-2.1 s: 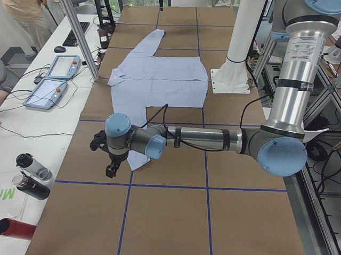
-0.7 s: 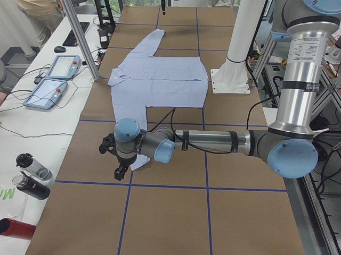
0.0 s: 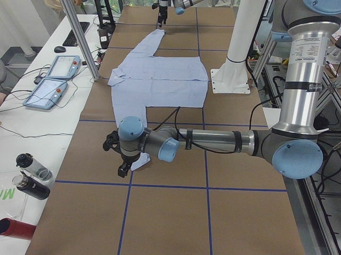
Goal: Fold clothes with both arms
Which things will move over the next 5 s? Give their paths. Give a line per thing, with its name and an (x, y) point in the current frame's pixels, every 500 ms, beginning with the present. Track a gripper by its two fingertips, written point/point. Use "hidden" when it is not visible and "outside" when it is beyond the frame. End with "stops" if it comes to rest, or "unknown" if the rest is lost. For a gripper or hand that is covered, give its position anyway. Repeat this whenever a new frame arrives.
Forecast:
robot's left gripper: (125, 174)/(136, 158) (127, 173)/(137, 157) (127, 172)/(137, 157) (127, 171)/(137, 156) (128, 171)/(138, 156) (130, 167)/(141, 152) (130, 166)/(141, 151) (130, 167)/(141, 151) (130, 167)/(141, 151) (130, 165)/(141, 150) (130, 160)/(141, 146)
robot's right gripper: (161, 28)/(165, 25) (161, 31)/(166, 28) (161, 32)/(166, 30) (161, 32)/(165, 30) (163, 32)/(163, 32) (158, 30)/(158, 30) (147, 41)/(147, 41) (144, 57)/(144, 57) (139, 67)/(139, 67) (140, 73)/(140, 73) (140, 75)/(143, 74)

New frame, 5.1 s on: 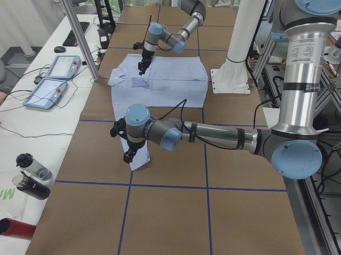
light blue shirt: (151, 91) (151, 91) (151, 91) (151, 91) (151, 91) (151, 91) (151, 90) (152, 89) (154, 86) (156, 83) (157, 82)
robot's left gripper: (130, 158)/(140, 143) (130, 161)/(137, 146) (138, 167)/(140, 151) (145, 166)/(144, 152) (147, 165)/(146, 154) (148, 163)/(147, 156) (148, 160)/(147, 158) (147, 142)/(147, 142) (151, 98)/(151, 98) (148, 73)/(148, 73) (145, 63)/(145, 63)
robot's right gripper: (140, 76)/(143, 74) (141, 72)/(149, 70) (148, 66)/(155, 64) (149, 64)/(156, 63) (150, 63)/(157, 62) (150, 63)/(157, 61) (151, 63)/(158, 61) (150, 60)/(157, 59) (146, 48)/(153, 47) (144, 44)/(151, 42) (142, 38)/(150, 37)

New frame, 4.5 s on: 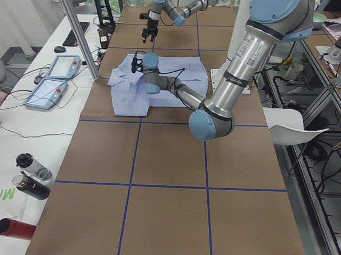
robot's left gripper: (148, 72)/(148, 72) (145, 62)/(145, 62) (145, 58)/(145, 58) (148, 57)/(149, 55) (149, 54)/(153, 45) (156, 58)/(160, 49) (161, 78)/(165, 68) (163, 86)/(166, 76) stops
robot's right gripper: (144, 43)/(151, 42) (142, 38)/(150, 37) (143, 36)/(150, 35) (144, 36)/(151, 35) (146, 35)/(153, 34) (159, 45)/(166, 43) (182, 56)/(188, 54) (193, 58)/(199, 54) (195, 59)/(199, 56) stops

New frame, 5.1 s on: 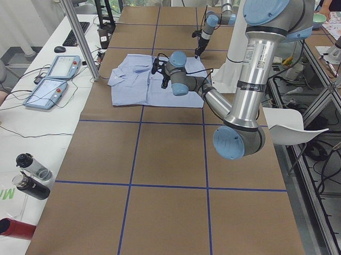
robot's left gripper: (162, 86)/(165, 76) (163, 90)/(165, 79) (174, 96)/(173, 84) (192, 102)/(189, 91) (199, 107)/(195, 98) (202, 108)/(199, 100) (202, 108)/(199, 102) (202, 110)/(200, 104) (201, 107)/(201, 107) (202, 100)/(202, 100) (194, 85)/(194, 85)
robot's right gripper: (196, 59)/(198, 57) (198, 58)/(198, 58) (199, 57)/(199, 57) (199, 57)/(199, 56) (199, 57)/(199, 56) (199, 56)/(199, 56) (199, 56)/(199, 56) (199, 56)/(199, 56) (199, 56)/(199, 56) (198, 54)/(198, 54) (189, 48)/(189, 48)

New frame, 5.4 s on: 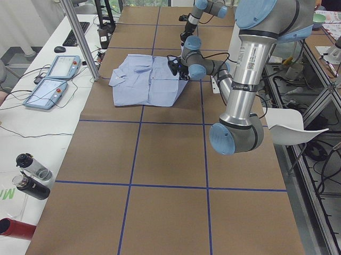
light blue shirt: (150, 79) (146, 79) (143, 79) (141, 79) stops
robot's left gripper: (178, 79)/(178, 79) (164, 78)/(163, 78) (153, 81)/(153, 81) (141, 86)/(141, 86) (131, 90)/(130, 90) (123, 93)/(123, 92) (119, 96)/(119, 96) (118, 103)/(114, 97) (119, 98)/(116, 91) (124, 97)/(120, 90) (124, 99)/(121, 92)
robot's right gripper: (181, 46)/(181, 46) (167, 40)/(167, 40) (159, 35)/(159, 35) (149, 38)/(149, 38) (138, 42)/(138, 42) (135, 48)/(135, 48) (134, 51)/(134, 51) (129, 51)/(133, 51) (129, 46)/(138, 47) (152, 51)/(160, 51) (161, 57)/(168, 56)

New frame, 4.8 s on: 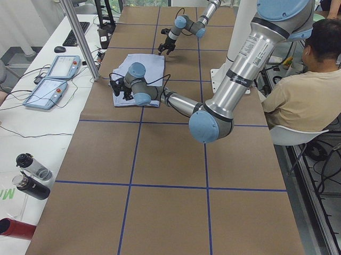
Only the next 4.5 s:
light blue shirt: (139, 80) (139, 80) (139, 80) (140, 80) (141, 79) (151, 76) (168, 72) (178, 69) stops
robot's left gripper: (124, 99)/(121, 92) (124, 99)/(121, 92) (124, 100)/(121, 94) (124, 101)/(121, 94) (124, 101)/(121, 94) (124, 97)/(121, 90) (129, 92)/(126, 85) (149, 87)/(145, 80) (166, 94)/(162, 87) (172, 98)/(167, 91)
robot's right gripper: (159, 55)/(167, 55) (162, 58)/(168, 57) (162, 58)/(166, 58) (163, 57)/(163, 57) (163, 55)/(163, 55) (179, 52)/(179, 52) (211, 55)/(211, 55) (214, 56)/(218, 52) (185, 50)/(193, 47) (174, 50)/(182, 48)

